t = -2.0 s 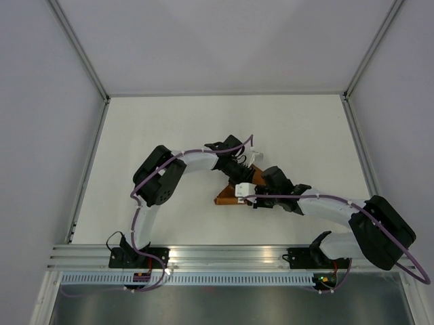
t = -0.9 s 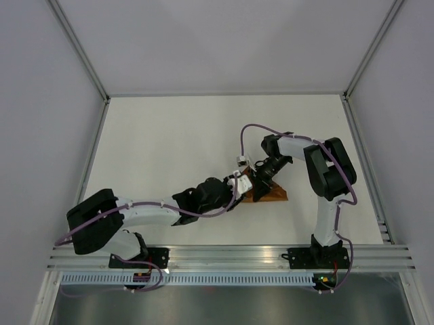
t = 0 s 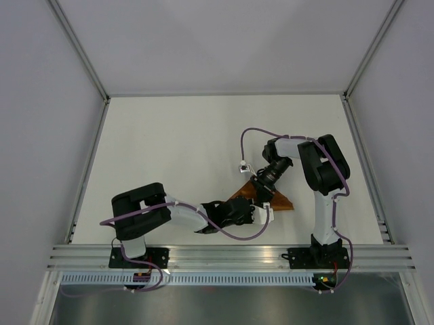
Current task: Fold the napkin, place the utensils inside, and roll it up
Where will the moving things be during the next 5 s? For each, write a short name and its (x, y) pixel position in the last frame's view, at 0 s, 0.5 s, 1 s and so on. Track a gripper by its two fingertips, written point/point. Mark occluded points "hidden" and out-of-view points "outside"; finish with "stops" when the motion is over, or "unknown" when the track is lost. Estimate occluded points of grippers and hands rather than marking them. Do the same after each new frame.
brown cloth napkin: (258, 198) (260, 196) (262, 198) (263, 196) (262, 195) (259, 196) (255, 195) (253, 192) (253, 190) (255, 196) (256, 199)
robot's left gripper: (253, 208)/(253, 208) (256, 207)/(256, 208) (259, 205)/(259, 205) (259, 202)/(259, 202) (258, 202)/(258, 202) (255, 203)/(255, 204) (249, 197)/(251, 198) (230, 161)/(233, 162) (233, 184)/(236, 188) (249, 202)/(251, 208) (253, 201)/(255, 207)
robot's right gripper: (258, 209)/(258, 208) (260, 208)/(261, 203) (265, 188)/(267, 180) (281, 177)/(287, 166) (268, 205)/(271, 189) (260, 207)/(261, 192) (257, 201)/(258, 196) (254, 196)/(254, 192) (254, 195)/(254, 192) (256, 203)/(256, 201) (257, 205)/(257, 203)

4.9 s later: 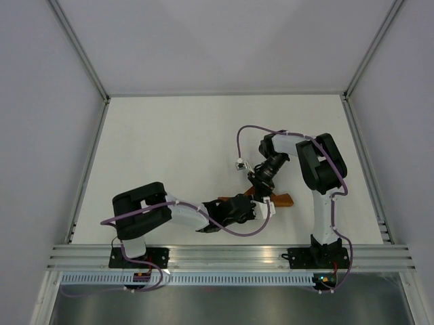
brown cloth napkin: (256, 199) (257, 199) (259, 198) (262, 197) (263, 192) (258, 195) (254, 197) (251, 196) (246, 193) stops
robot's left gripper: (253, 200)/(255, 207) (255, 204)/(255, 204) (257, 205)/(257, 205) (259, 202)/(259, 202) (261, 196)/(261, 196) (256, 197)/(256, 197) (253, 201)/(254, 202) (250, 191)/(251, 193) (234, 167)/(237, 170) (228, 174)/(233, 178) (247, 189)/(250, 197)
robot's right gripper: (257, 205)/(257, 203) (258, 205)/(257, 203) (259, 201)/(259, 194) (271, 174)/(275, 165) (280, 179)/(286, 167) (267, 203)/(270, 187) (262, 203)/(263, 192) (259, 199)/(259, 194) (256, 197)/(256, 192) stops

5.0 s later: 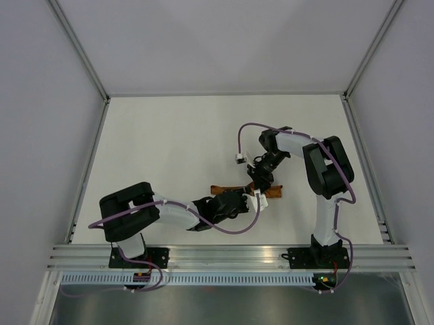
brown cloth napkin: (246, 191) (247, 193) (248, 194) (249, 194) (250, 193) (251, 191) (250, 192) (248, 194) (246, 194) (244, 191) (240, 182)
robot's left gripper: (248, 189)/(251, 197) (251, 191)/(253, 200) (253, 192)/(254, 197) (254, 194)/(255, 198) (255, 194)/(256, 198) (255, 191)/(256, 195) (255, 190)/(255, 193) (253, 194)/(253, 195) (252, 195)/(252, 196) (248, 186)/(249, 188) (232, 150)/(235, 152)
robot's right gripper: (256, 196)/(256, 193) (257, 198)/(257, 196) (257, 198)/(257, 195) (258, 201)/(259, 194) (261, 192)/(264, 179) (272, 173)/(278, 161) (276, 182)/(283, 167) (262, 199)/(265, 182) (258, 201)/(259, 189) (255, 195)/(256, 189) (250, 188)/(251, 183)

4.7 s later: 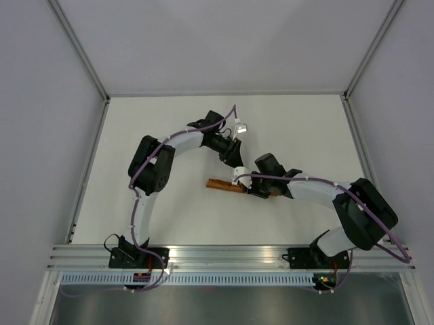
brown cloth napkin: (242, 188) (239, 177) (235, 168) (233, 165) (233, 162) (233, 160) (233, 160) (233, 160) (236, 161) (238, 162) (239, 163)
robot's left gripper: (242, 168)/(244, 170) (221, 149)/(226, 150) (212, 164)/(216, 164) (215, 162)/(219, 161) (218, 158)/(221, 158) (222, 154)/(225, 153) (225, 153)/(228, 152) (227, 152)/(230, 151) stops
robot's right gripper: (253, 193)/(254, 188) (247, 182)/(249, 177) (240, 174)/(242, 171) (235, 172)/(239, 169) (233, 173)/(239, 168) (233, 173)/(238, 168) (233, 173)/(238, 168) (231, 174)/(239, 168) (233, 175)/(242, 168) (235, 177)/(245, 170) (236, 175)/(246, 168)

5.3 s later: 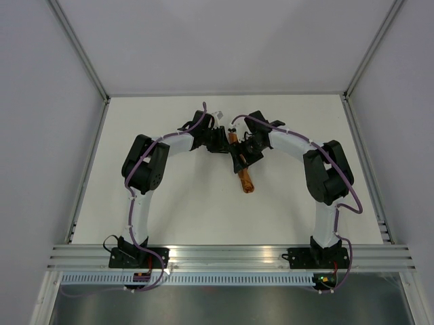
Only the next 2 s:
robot's left gripper: (229, 152)/(233, 151) (229, 152)/(233, 151) (224, 149)/(229, 148) (223, 149)/(228, 148) (209, 138)/(215, 139)
robot's right gripper: (236, 171)/(247, 165) (239, 164)/(250, 158) (244, 159)/(255, 155) (250, 155)/(261, 151) (277, 143)/(291, 139)

